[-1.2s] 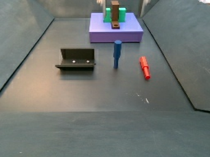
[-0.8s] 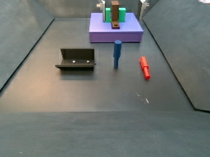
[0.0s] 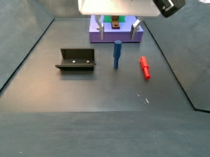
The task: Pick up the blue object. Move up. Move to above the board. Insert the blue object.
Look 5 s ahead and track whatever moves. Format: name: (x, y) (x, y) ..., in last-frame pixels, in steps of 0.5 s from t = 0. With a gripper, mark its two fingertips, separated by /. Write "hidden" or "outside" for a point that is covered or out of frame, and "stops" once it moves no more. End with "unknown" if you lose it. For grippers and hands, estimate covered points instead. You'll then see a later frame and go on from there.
blue peg: (117, 54) (117, 54) (117, 54) (118, 54) (119, 53) (118, 51) (117, 50) (120, 29) (123, 1) hidden hidden
gripper: (102, 38)/(129, 38) (103, 45)/(129, 46) (104, 51)/(129, 51) (112, 53)/(123, 53) (113, 52)/(124, 52) (112, 51)/(123, 51) (111, 49)/(122, 50) (112, 27)/(125, 28) outside outside outside

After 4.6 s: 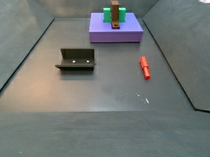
blue peg: hidden hidden hidden hidden hidden (112, 2) (113, 3) (113, 4) (113, 7) (113, 8) hidden
gripper: outside outside outside outside outside outside outside (109, 1)/(117, 0) (109, 3)/(116, 3) (109, 7)/(116, 6) (108, 10)/(115, 10)

